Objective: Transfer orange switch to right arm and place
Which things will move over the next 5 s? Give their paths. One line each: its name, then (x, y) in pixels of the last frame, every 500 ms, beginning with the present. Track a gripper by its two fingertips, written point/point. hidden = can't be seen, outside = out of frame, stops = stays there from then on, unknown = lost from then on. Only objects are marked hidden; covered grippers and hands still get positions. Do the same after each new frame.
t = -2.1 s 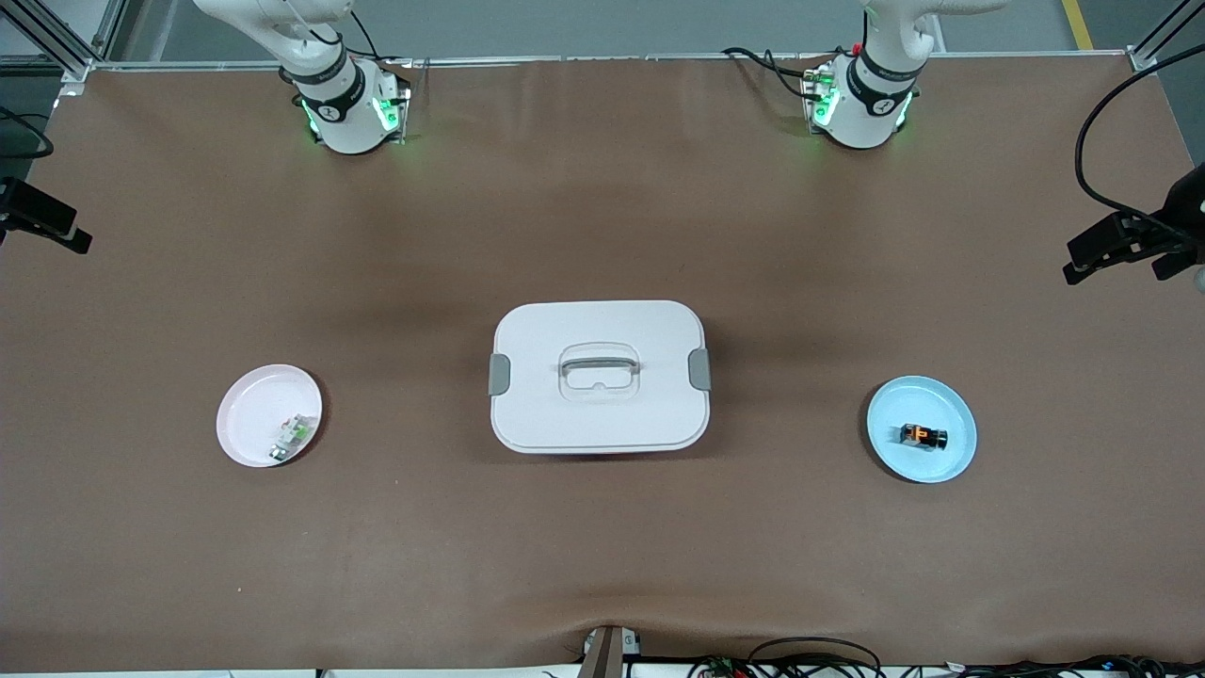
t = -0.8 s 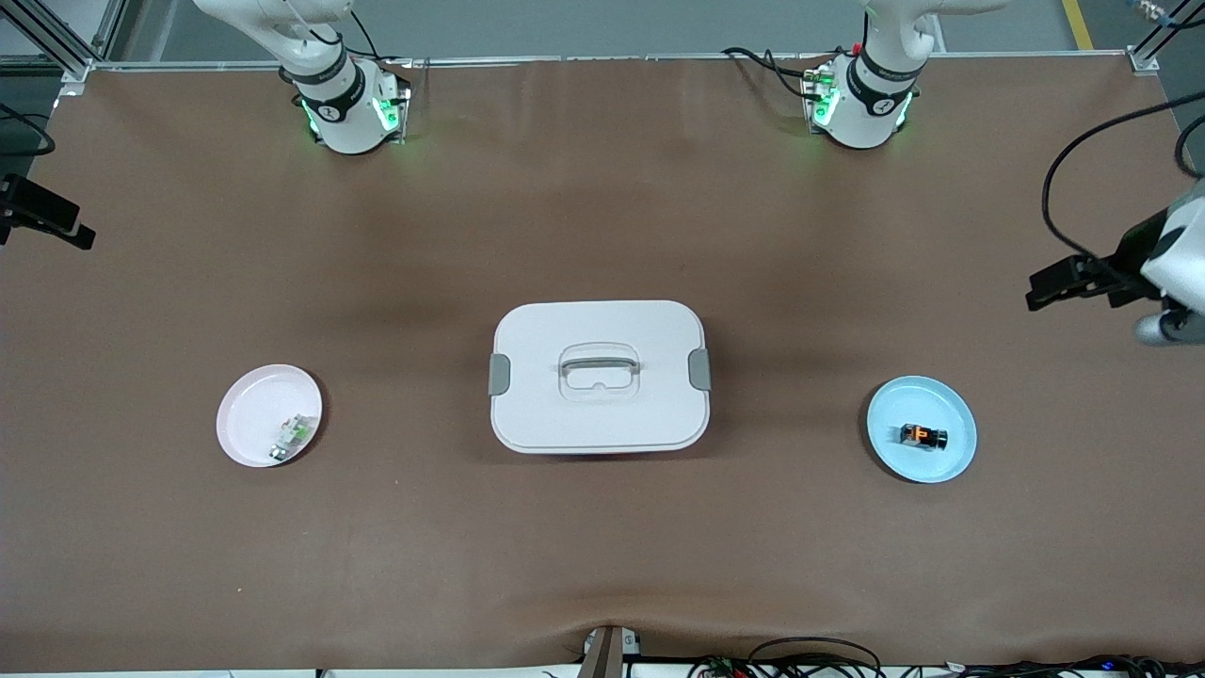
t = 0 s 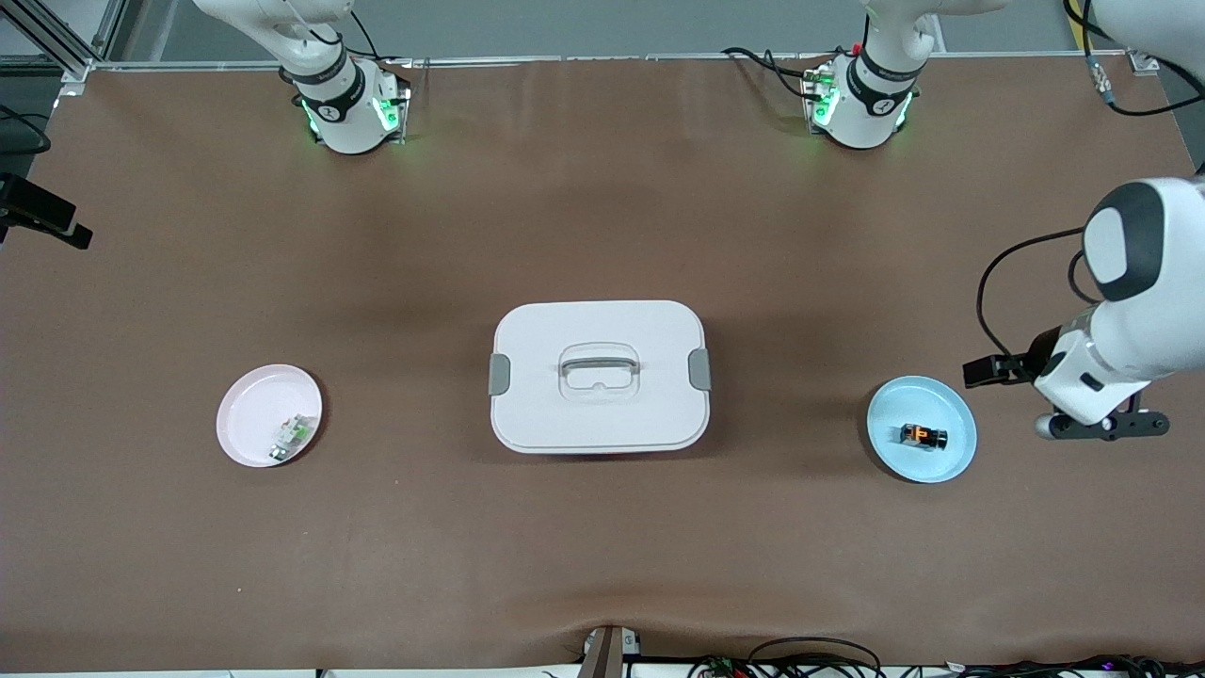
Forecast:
robot's left gripper: (969, 383)/(1032, 380) (943, 412)/(1002, 412) (915, 426)/(970, 430) (916, 430)/(971, 437) (905, 435)/(959, 440) (901, 439)/(954, 443) (896, 439)/(949, 444) (895, 441)/(947, 446) (900, 443)/(940, 447) (898, 450)/(936, 445) (913, 435)/(951, 421)

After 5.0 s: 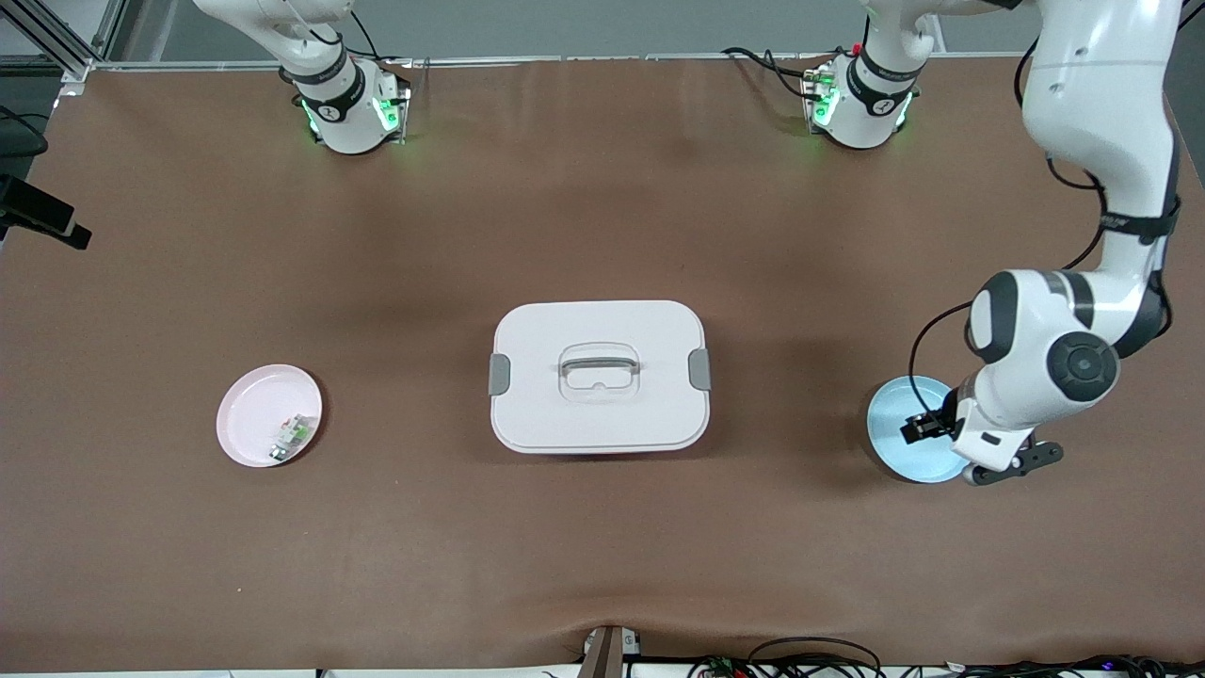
orange and black switch: (919, 428) (943, 371) (936, 312) (891, 274) (831, 258) (747, 255) (652, 277) (598, 290) (565, 284) (533, 279) (529, 275)
robot's left gripper: (913, 435)/(951, 421) (941, 384)/(982, 368) (933, 314)/(972, 294) (884, 288)/(918, 261) (837, 275)/(866, 242) (746, 279)/(766, 238) (658, 304)/(665, 255) (593, 317)/(591, 265) (541, 300)/(539, 251) stops
robot's right gripper: (7, 233)/(85, 241) (7, 233)/(84, 241) (6, 234)/(84, 242) (8, 234)/(85, 242) (28, 232)/(104, 239) (122, 244)/(171, 251) (195, 265)/(225, 273) (284, 249)/(317, 249) (361, 254)/(406, 246) (412, 283)/(465, 274) (456, 264)/(512, 248)

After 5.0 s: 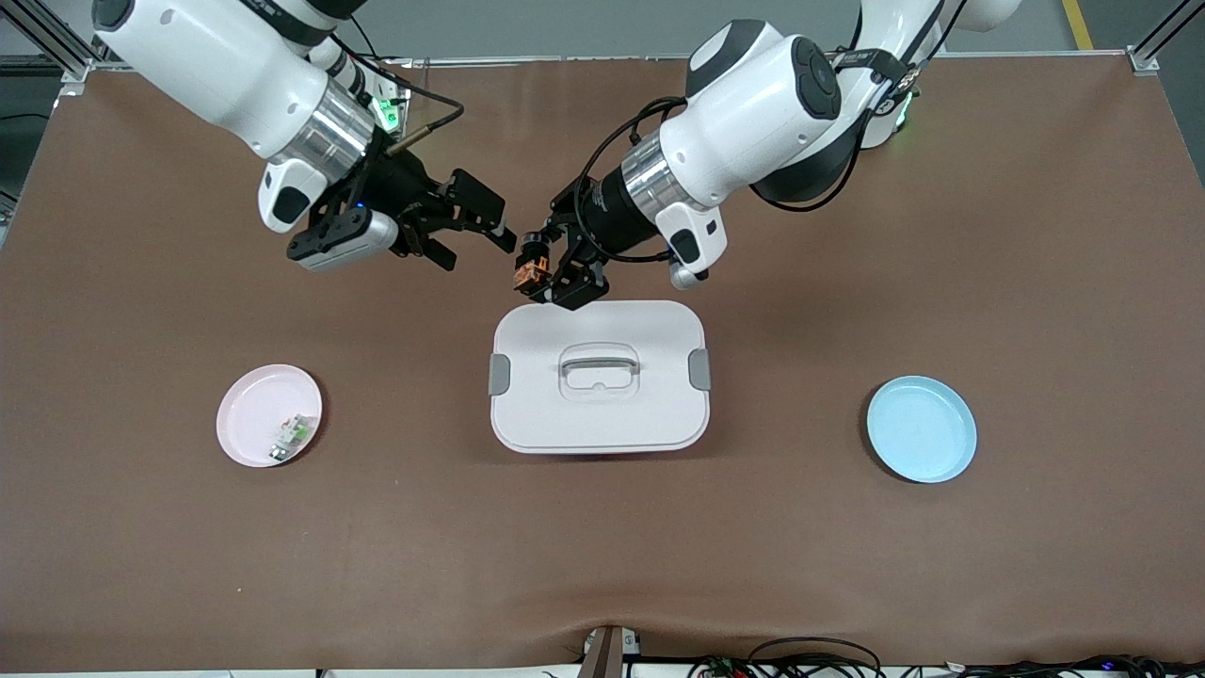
robot's left gripper: (534, 297)/(533, 248) (534, 297)/(533, 249) (534, 297)/(533, 249) (534, 297)/(534, 249) (534, 297)/(534, 249) (534, 297)/(533, 248) (534, 297)/(534, 248) (534, 296)/(534, 248) (534, 298)/(535, 241) (536, 300)/(537, 238) (559, 291)/(568, 232)
robot's right gripper: (456, 264)/(512, 248) (482, 274)/(539, 258) (513, 283)/(569, 268) (514, 283)/(570, 270) (521, 284)/(568, 274) (534, 284)/(562, 277) stops

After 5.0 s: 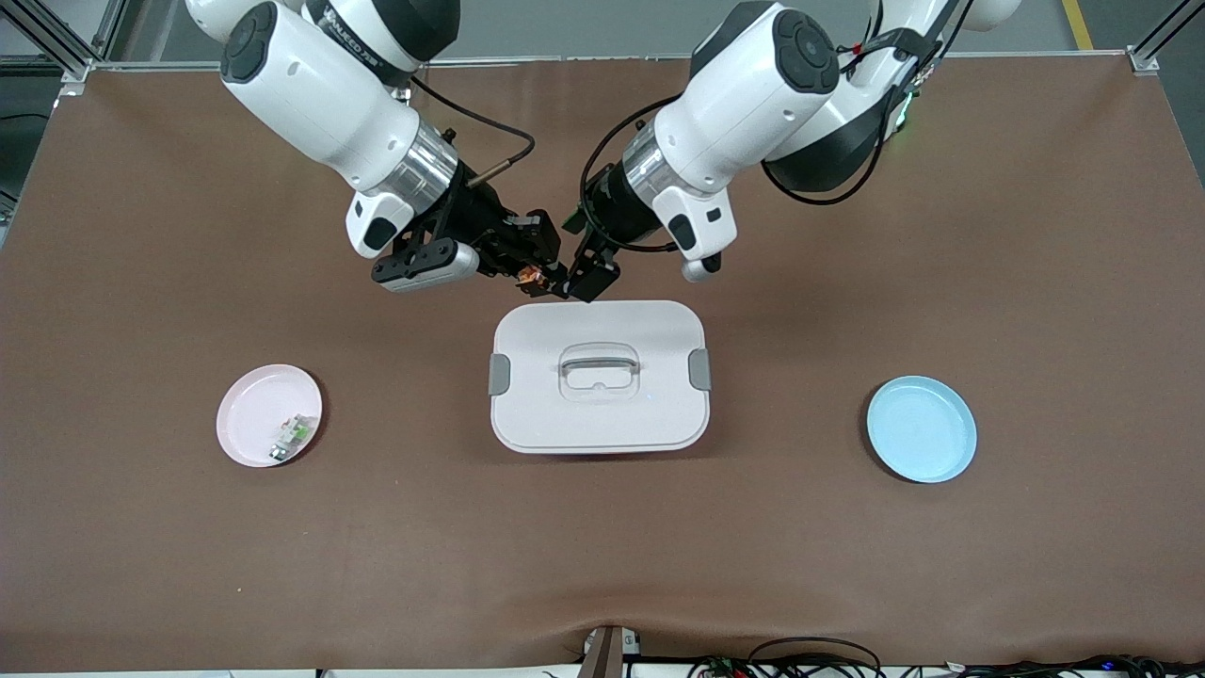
orange and black switch: (531, 279) (529, 281) (527, 281) (523, 283) (459, 290) (394, 297) (339, 303) hidden hidden hidden hidden
robot's left gripper: (559, 291)/(568, 232) (646, 280)/(666, 220) (740, 290)/(778, 240) (883, 310)/(926, 263) (989, 297)/(1041, 262) (1047, 279)/(1104, 252) (1032, 268)/(1090, 242) (1020, 259)/(1087, 246) (1014, 258)/(1083, 247) (985, 263)/(1054, 257) (989, 273)/(1058, 266)
robot's right gripper: (539, 284)/(564, 279) (537, 286)/(561, 281) (535, 285)/(559, 280) (532, 284)/(556, 280) (514, 282)/(538, 278) (441, 286)/(468, 284) (319, 306)/(348, 302) (236, 327)/(265, 324) (205, 355)/(234, 349) (208, 370)/(230, 351) (214, 402)/(229, 379)

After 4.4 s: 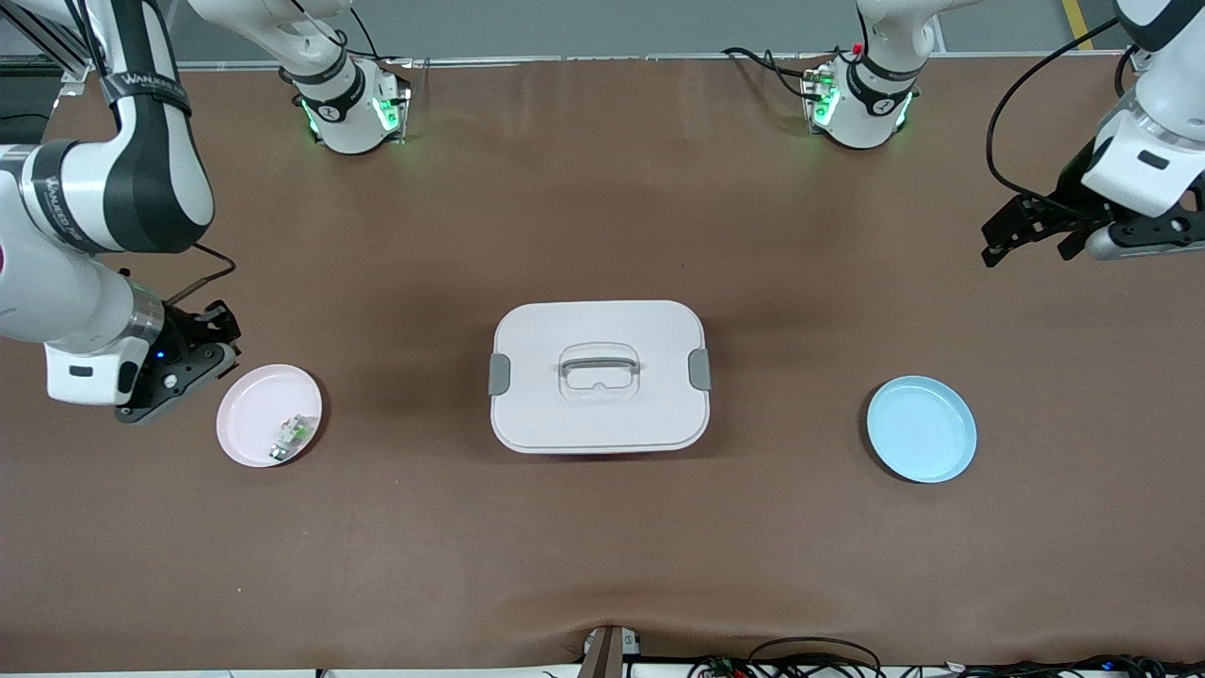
robot's left gripper: (991, 262)/(1060, 255) (988, 272)/(1057, 266) (990, 275)/(1059, 269) (984, 276)/(1054, 270) (969, 274)/(1038, 271) (983, 275)/(1051, 270) (1015, 253)/(1088, 249) (1020, 248)/(1095, 245) (1017, 246)/(1092, 243) stops
robot's right gripper: (207, 368)/(232, 350) (213, 399)/(228, 376) (218, 412)/(229, 388) (237, 410)/(245, 388) (232, 415)/(239, 394) (248, 415)/(256, 394) (266, 415)/(273, 394) (266, 420)/(273, 397) (260, 427)/(275, 380) (227, 428)/(245, 377) (148, 409)/(183, 358)

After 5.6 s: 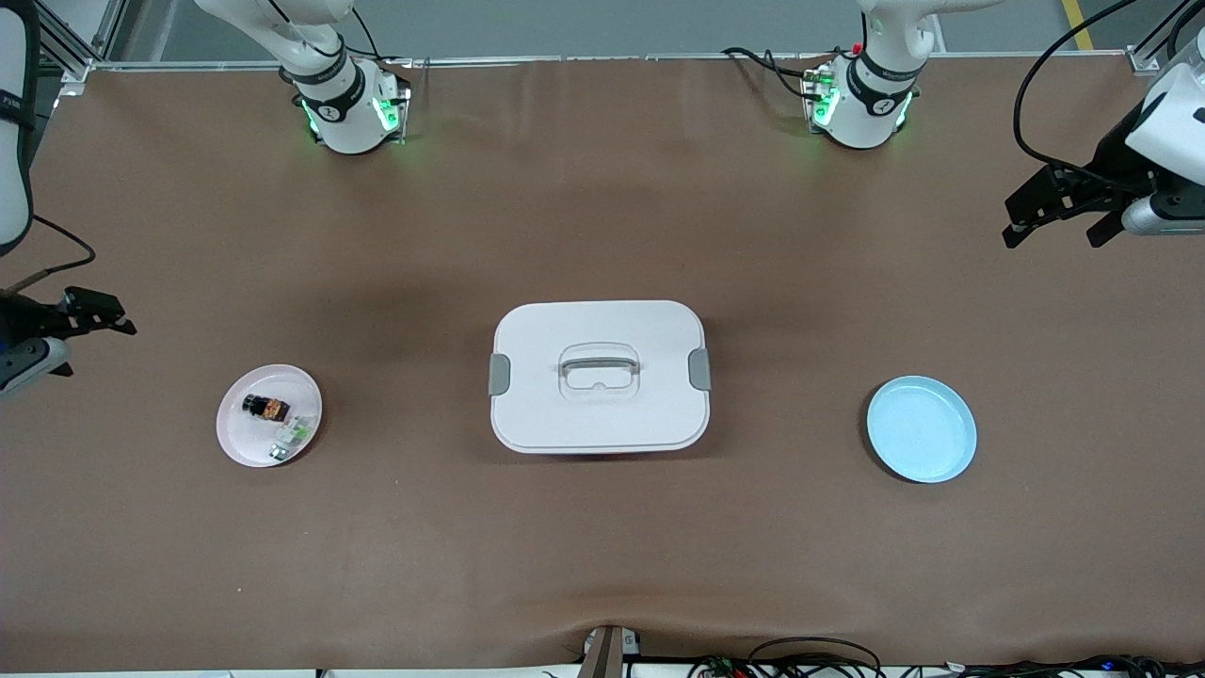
robot's left gripper: (1009, 242)/(1086, 242) (1012, 242)/(1089, 241) (1040, 243)/(1117, 240) (1050, 220)/(1130, 220) (1025, 212)/(1101, 211) (1035, 229)/(1111, 227) stops
robot's right gripper: (70, 368)/(129, 330) (50, 307)/(117, 303) (11, 296)/(82, 300) (16, 297)/(89, 300) (22, 284)/(96, 284) (7, 264)/(83, 263) outside/(49, 250) outside/(52, 240) outside/(61, 232) (4, 238)/(90, 241) (8, 237)/(86, 241)

